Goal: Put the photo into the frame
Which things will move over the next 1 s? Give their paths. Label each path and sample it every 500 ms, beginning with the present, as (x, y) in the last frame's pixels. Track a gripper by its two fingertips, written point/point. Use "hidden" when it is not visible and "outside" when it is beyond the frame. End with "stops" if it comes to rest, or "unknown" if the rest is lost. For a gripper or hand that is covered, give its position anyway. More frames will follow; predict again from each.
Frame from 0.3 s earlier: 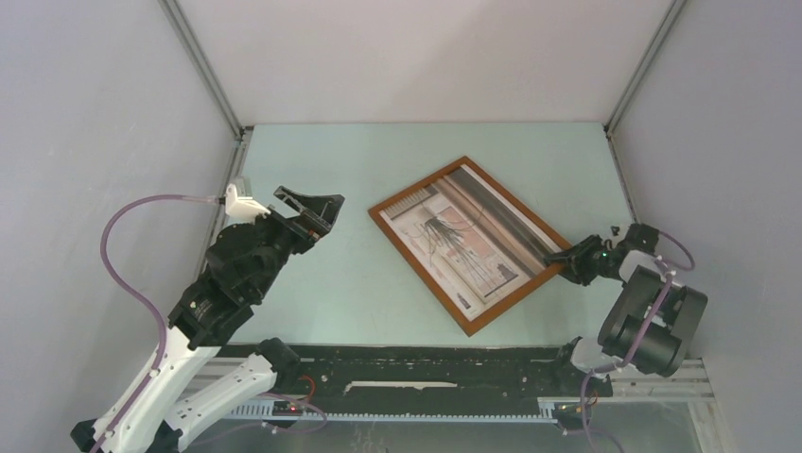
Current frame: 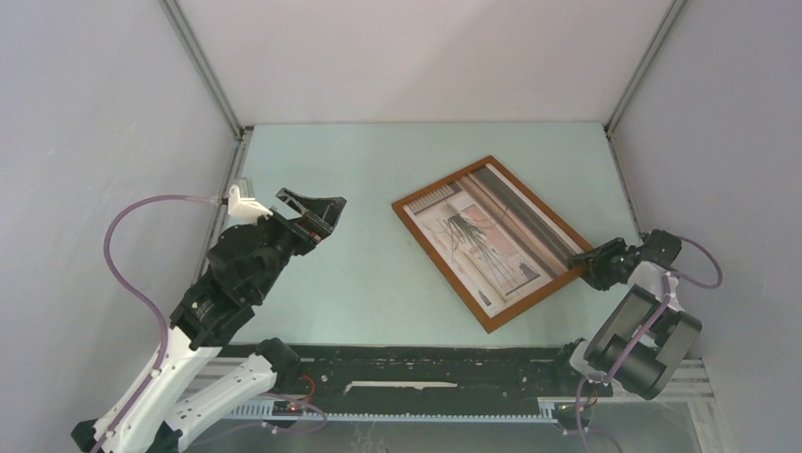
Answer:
robot's left gripper: (321, 215)/(344, 198) (320, 215)/(345, 199) (248, 178)/(273, 175)
robot's right gripper: (573, 259)/(579, 272) (591, 236)/(615, 264) (540, 170)/(572, 169)

